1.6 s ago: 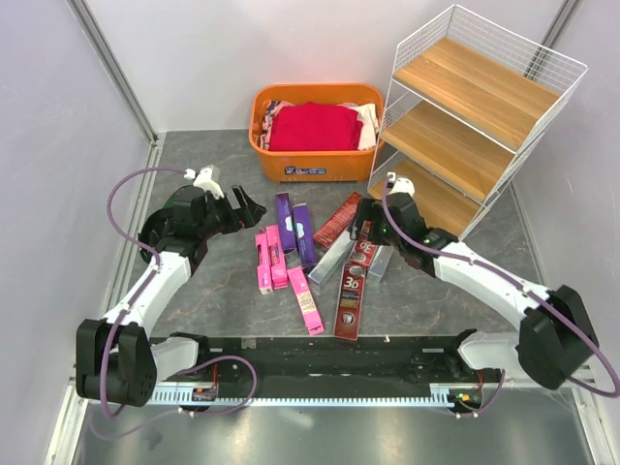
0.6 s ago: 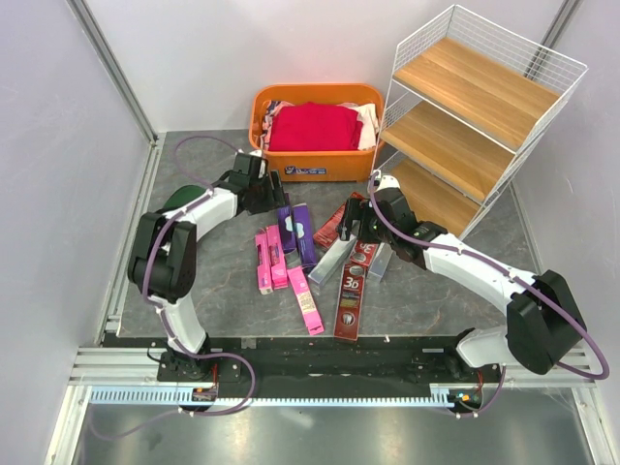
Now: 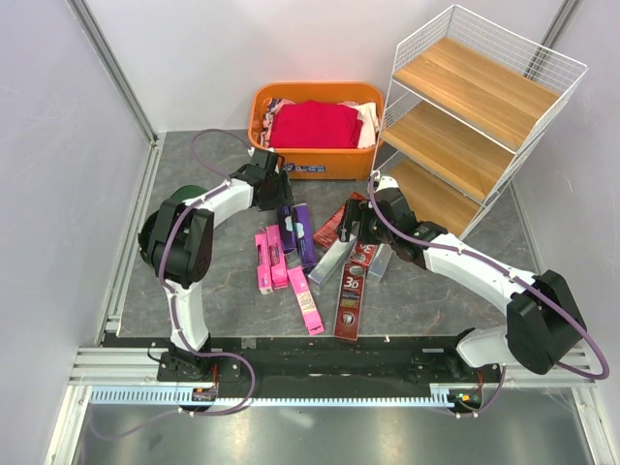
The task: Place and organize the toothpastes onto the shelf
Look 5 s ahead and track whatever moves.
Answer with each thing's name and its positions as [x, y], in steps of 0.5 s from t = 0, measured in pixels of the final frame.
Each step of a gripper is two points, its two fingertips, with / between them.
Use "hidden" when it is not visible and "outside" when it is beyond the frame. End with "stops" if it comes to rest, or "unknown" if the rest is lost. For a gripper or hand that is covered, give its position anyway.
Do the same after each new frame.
purple and silver toothpaste box: [286, 223] [284, 221] [285, 220] [300, 220] [306, 225] [314, 222] [338, 202] [373, 179] [387, 170] [387, 171] [385, 174]
robot's left gripper: [274, 207]/[291, 203] [273, 211]/[284, 208] [278, 190]/[289, 188] [308, 190]/[312, 193] [316, 191]/[316, 197] [318, 183]/[323, 193] [302, 163]/[315, 172] [327, 176]/[332, 185] [351, 183]/[351, 191] stops
robot's right gripper: [338, 231]/[367, 232] [337, 233]/[365, 233] [328, 231]/[354, 226] [310, 235]/[325, 223] [306, 224]/[312, 215] [308, 222]/[311, 218] [355, 181]/[363, 178] [387, 164]/[396, 165] [389, 165]/[397, 166] [388, 164]/[398, 166] [382, 166]/[403, 171]

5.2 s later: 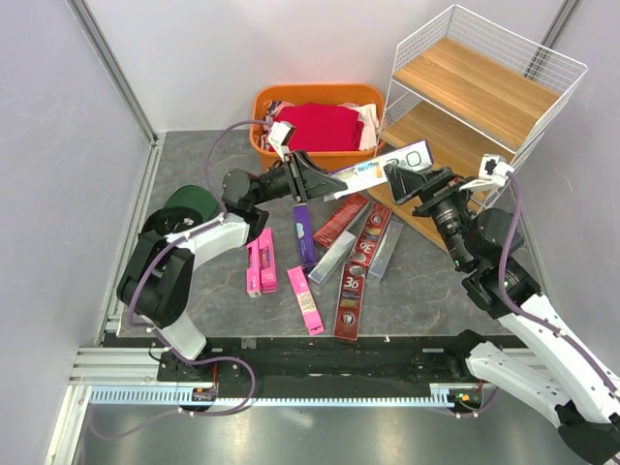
purple and silver toothpaste box: [377, 171] [366, 163] [389, 146] [406, 132] [410, 126] [409, 123] stops
robot's left gripper: [347, 182]/[345, 184] [342, 178]/[341, 176] [366, 159]/[368, 155] [390, 147]/[393, 141] [393, 140]/[396, 133] [392, 138]/[401, 121] [381, 151]/[399, 134] [370, 161]/[390, 148] [321, 192]/[346, 188] [249, 241]/[276, 231] [234, 257]/[258, 243]
robot's right gripper: [389, 165]/[412, 172] [444, 159]/[471, 172] [451, 159]/[480, 172] [457, 161]/[486, 174] [459, 164]/[488, 177] [457, 166]/[487, 178] [450, 166]/[480, 177] [435, 167]/[466, 177] [395, 174]/[427, 179] [344, 200]/[375, 198] [319, 207]/[348, 204]

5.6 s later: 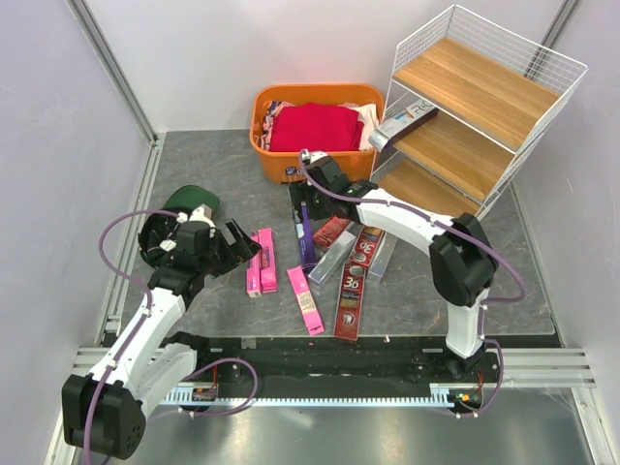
purple and silver toothpaste box: [305, 237] [305, 237] [306, 238] [308, 233] [316, 210] [350, 188] [380, 181] [391, 178] [398, 175] [400, 179] [391, 194]
robot's left gripper: [234, 260]/[258, 246] [236, 264]/[259, 250] [237, 264]/[261, 251] [237, 261]/[260, 248] [244, 252]/[266, 241] [281, 219]/[292, 212] [341, 203]/[344, 205] [364, 203]/[359, 211] [376, 209]/[370, 216] [375, 210]/[371, 215] [362, 215]/[360, 220]
robot's right gripper: [297, 216]/[321, 210] [295, 227]/[319, 221] [299, 229]/[311, 226] [299, 226]/[311, 223] [305, 194]/[318, 192] [341, 163]/[355, 164] [375, 159]/[386, 160] [393, 153]/[403, 154] [397, 152]/[407, 153] [399, 151]/[412, 154] [402, 152]/[426, 161]

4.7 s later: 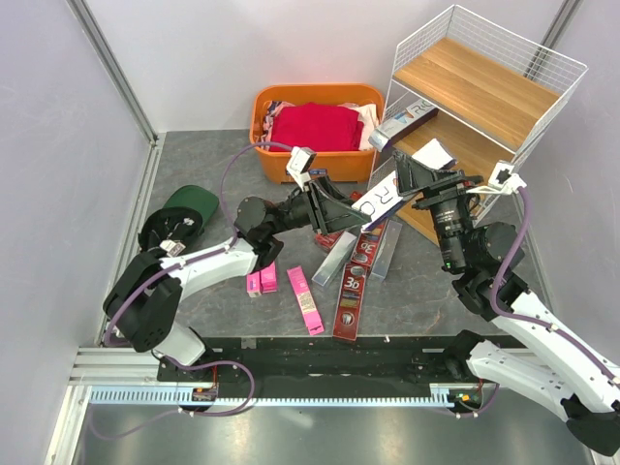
purple and silver toothpaste box: [401, 186] [387, 195] [386, 191] [408, 171] [426, 149] [427, 140] stops
robot's left gripper: [374, 212]/[370, 217] [356, 216]/[354, 220] [358, 218]/[359, 218] [384, 190]/[386, 188] [403, 166]/[407, 161] [407, 156]/[412, 148] [407, 153]/[411, 143] [402, 163]/[412, 145] [402, 164]/[412, 148] [400, 169]/[408, 157] [405, 160]/[408, 155]
robot's right gripper: [398, 151]/[416, 156] [410, 152]/[435, 162] [437, 150]/[462, 161] [450, 151]/[476, 162] [460, 153]/[486, 165] [469, 155]/[495, 168] [474, 156]/[500, 169] [473, 157]/[499, 170] [468, 158]/[495, 170] [462, 157]/[490, 169] [461, 157]/[489, 169]

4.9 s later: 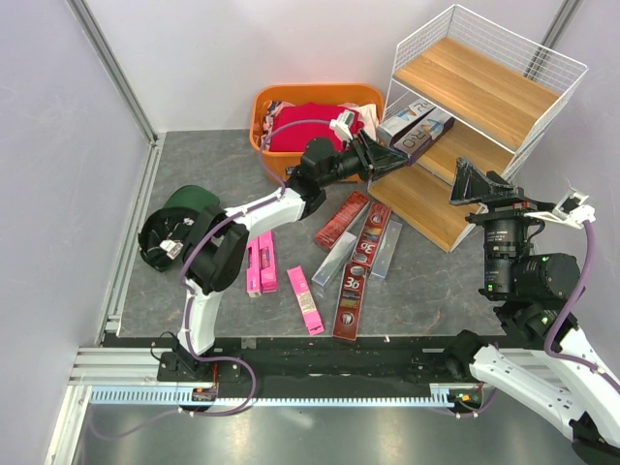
robot's left gripper: [403, 163]/[407, 157] [409, 154]/[412, 148] [374, 203]/[383, 198] [299, 220]/[321, 219] [274, 246]/[301, 243] [286, 248]/[314, 245] [307, 252]/[332, 257] [315, 261]/[339, 268] [315, 260]/[338, 266] [317, 263]/[338, 269] [329, 264]/[341, 268]
robot's right gripper: [461, 157]/[489, 169] [463, 157]/[490, 170] [450, 158]/[479, 169] [403, 168]/[435, 174] [367, 189]/[399, 191] [357, 200]/[388, 200] [357, 203]/[388, 204] [363, 204]/[395, 205] [407, 190]/[437, 196] [429, 183]/[459, 192] [418, 186]/[449, 194]

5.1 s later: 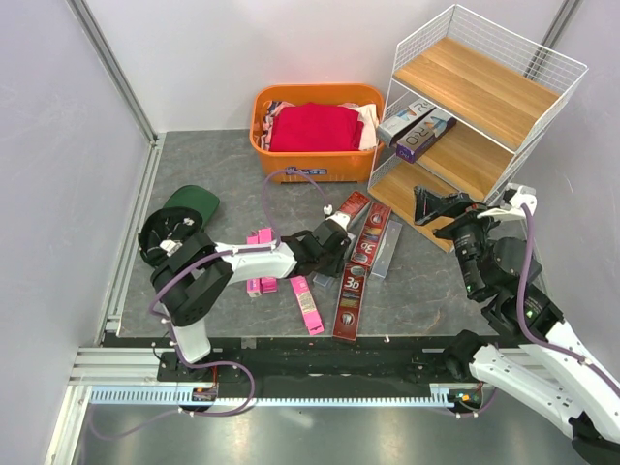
silver Protefix toothpaste box: [335, 260] [334, 240] [340, 223] [346, 226] [349, 230] [365, 220] [415, 198] [413, 196] [407, 196] [394, 213] [388, 224]
robot's left gripper: [328, 264]/[340, 268] [329, 246]/[341, 249] [335, 221]/[341, 225] [348, 230]/[347, 238] [353, 237]/[349, 246] [340, 200]/[346, 213] [342, 191]/[346, 204] [373, 208]/[367, 224] [378, 208]/[374, 213] [367, 218]/[365, 223] [357, 231]/[359, 233]
robot's right gripper: [417, 186]/[449, 194] [397, 190]/[429, 194] [367, 203]/[397, 198] [348, 210]/[371, 196] [344, 213]/[350, 206] [362, 198]/[372, 195] [430, 174]/[439, 174] [422, 173]/[431, 173] [413, 175]/[422, 173] [407, 171]/[431, 173] [424, 166]/[451, 171]

